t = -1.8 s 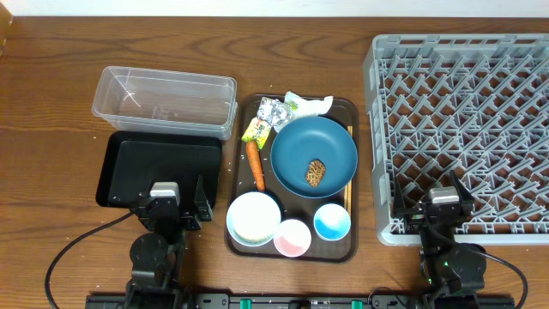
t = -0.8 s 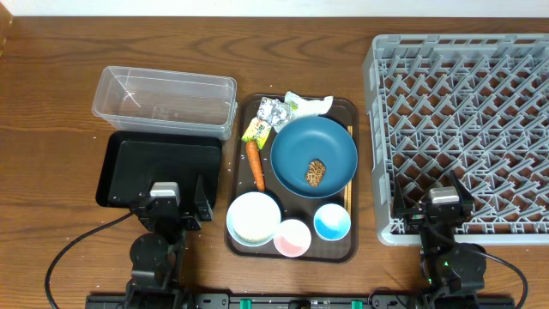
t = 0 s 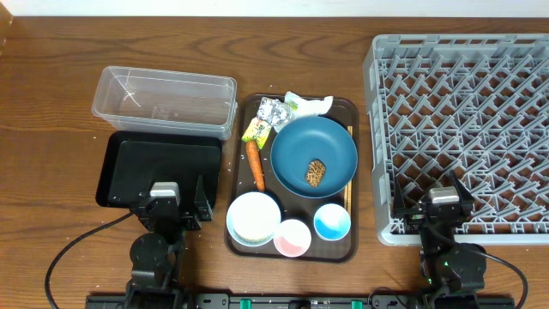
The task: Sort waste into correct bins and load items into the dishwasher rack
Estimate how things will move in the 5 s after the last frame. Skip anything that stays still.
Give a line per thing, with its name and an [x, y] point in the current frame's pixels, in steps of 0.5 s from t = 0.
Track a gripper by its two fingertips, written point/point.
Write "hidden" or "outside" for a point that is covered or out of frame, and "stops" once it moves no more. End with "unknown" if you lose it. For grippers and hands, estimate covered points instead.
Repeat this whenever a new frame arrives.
dark blue plate: [314, 156] [314, 156] [314, 156] [314, 156] [314, 156] [314, 156] [314, 156] [314, 156] [314, 156] [309, 152] [287, 133]
brown food scrap: [315, 173] [315, 173] [315, 173] [315, 173] [315, 173] [315, 173] [315, 173] [315, 173] [315, 173] [312, 170] [296, 155]
robot's left gripper: [155, 179]/[200, 178] [155, 179]/[200, 178] [155, 179]/[200, 178] [161, 173]/[206, 176] [152, 151]/[202, 157] [208, 144]/[249, 155] [227, 150]/[265, 163] [265, 169]/[293, 188] [260, 145]/[282, 156] [274, 149]/[284, 153] [277, 141]/[278, 141]
robot's right gripper: [396, 179]/[445, 172] [396, 179]/[445, 172] [396, 179]/[445, 172] [391, 177]/[440, 167] [392, 167]/[441, 153] [369, 120]/[409, 115] [355, 130]/[389, 129] [364, 131]/[402, 133] stops

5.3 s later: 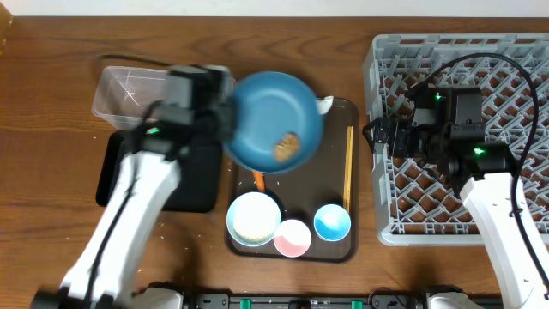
dark blue plate: [274, 122] [174, 156] [161, 168] [154, 160] [158, 151] [195, 131] [263, 114] [321, 107] [406, 79] [507, 63] [525, 85]
brown food scrap: [287, 147] [191, 174] [176, 193] hidden hidden hidden hidden hidden hidden hidden hidden
robot's left gripper: [222, 112]/[223, 112] [119, 162]/[120, 162] [114, 169]/[115, 169] [125, 153]/[126, 153] [134, 137]/[134, 137] [157, 130]/[158, 130] [213, 112]/[214, 112] [237, 104]/[270, 110] [229, 103]/[280, 111] [228, 107]/[279, 115] [227, 110]/[278, 118]
robot's right gripper: [365, 129]/[403, 131] [365, 115]/[404, 116] [366, 110]/[404, 112] [366, 109]/[404, 112] [366, 109]/[404, 112] [356, 114]/[389, 112] [305, 132]/[326, 114] [325, 118]/[326, 117] [487, 94]/[487, 94] outside [547, 114]/outside

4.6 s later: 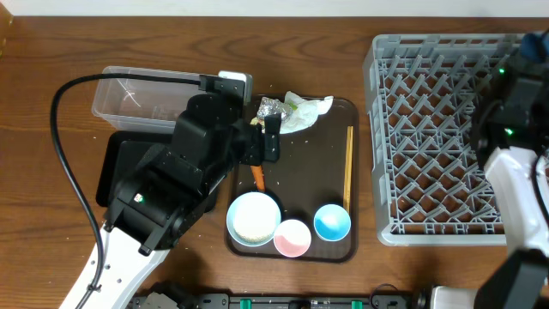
dark blue plate: [534, 58] [522, 95] [511, 110] [506, 111] stops
pink cup: [292, 238] [292, 238] [292, 238] [292, 238] [292, 238] [292, 238] [289, 238] [251, 152] [270, 124] [275, 124] [284, 118]
robot's left gripper: [228, 108]/[278, 116] [226, 113]/[277, 121] [224, 121]/[273, 130] [220, 129]/[270, 140] [255, 198]/[291, 216] [275, 231]/[291, 243] [276, 235]/[277, 235] [229, 148]/[230, 148] [243, 121]/[243, 121] [248, 121]/[248, 121] [247, 118]/[247, 120]
robot's right gripper: outside [533, 116]/outside [486, 89]/[539, 97] [377, 119]/[419, 118] [358, 119]/[395, 117] [357, 120]/[394, 118] [357, 120]/[394, 118] [343, 116]/[375, 108] [308, 139]/[318, 106] [281, 154]/[284, 120] [280, 145]/[281, 126]

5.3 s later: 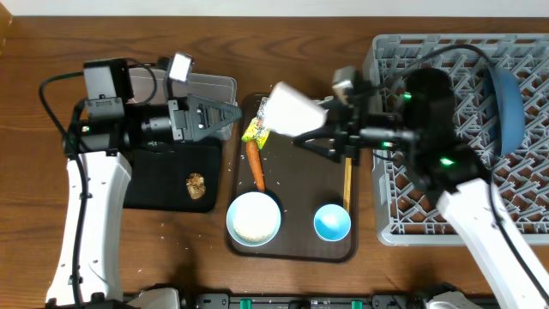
pink cup: [293, 112] [424, 125] [483, 164] [485, 184] [485, 186] [485, 186] [485, 186] hidden [485, 186] stops
light blue cup: [332, 222] [332, 222] [332, 222] [332, 222] [332, 222] [331, 221] [319, 197] [285, 124] [273, 109] [281, 112] [294, 115]
robot's left gripper: [236, 111]/[237, 113] [232, 109]/[233, 111] [232, 109]/[233, 111] [234, 110]/[236, 112] [275, 158]/[300, 169] [308, 193]/[326, 210] [312, 186]/[313, 186] [254, 113]/[254, 113] [257, 108]/[257, 109] [261, 111]/[261, 111] [260, 103]/[261, 107]
robot's right gripper: [303, 135]/[309, 119] [427, 142]/[448, 147] [480, 177]/[499, 191] [457, 173]/[495, 203] [467, 121]/[504, 147] [460, 121]/[492, 148] [437, 125]/[470, 142] [357, 128]/[386, 118] [296, 150]/[304, 112] [278, 144]/[284, 110] [285, 138]/[290, 119]

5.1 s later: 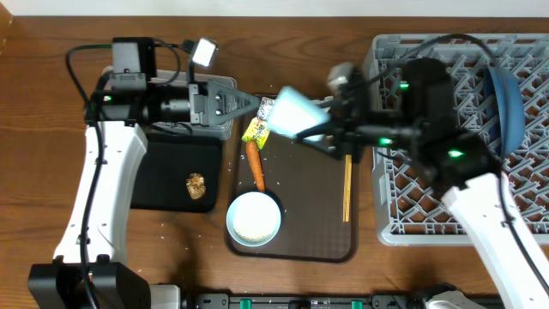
light blue cup: [298, 116] [469, 126] [542, 161] [533, 185] [523, 188] stops
light blue bowl: [253, 219] [253, 219] [253, 219] [253, 219] [253, 219] [253, 219] [253, 219] [253, 219] [247, 209] [218, 174] [184, 165]
white rice: [253, 221] [253, 221] [253, 221] [253, 221] [253, 221] [253, 221] [253, 221] [253, 220] [252, 219] hidden [177, 181]
robot's left gripper: [253, 99]/[255, 103] [239, 94]/[241, 95] [239, 95]/[241, 95] [240, 96]/[242, 96] [240, 147]/[275, 148] [249, 211]/[269, 219] [269, 226]/[287, 239] [271, 238]/[273, 240] [279, 223]/[280, 224] [238, 169]/[239, 169] [175, 156]/[175, 156]
robot's right gripper: [305, 132]/[314, 116] [473, 125]/[495, 131] outside [530, 156]/[539, 188] [516, 97]/[541, 122] [454, 91]/[488, 106] [449, 87]/[481, 103] [448, 87]/[478, 102] stops

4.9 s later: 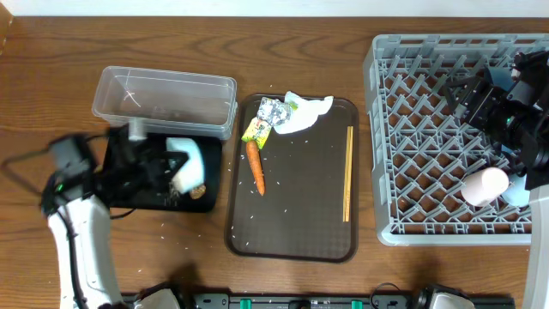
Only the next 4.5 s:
light blue bowl: [185, 165] [179, 168] [178, 169] [176, 172] [169, 164] [167, 158] [168, 159] stops
white rice: [179, 179] [167, 190] stops
robot's left gripper: [185, 156]/[186, 156] [173, 164]/[173, 164] [172, 163]/[172, 163] [172, 163]/[172, 163] [160, 153]/[161, 152] stops
robot's right gripper: [446, 87]/[476, 103] [445, 87]/[474, 103] [442, 90]/[467, 101] [360, 108]/[370, 107] stops

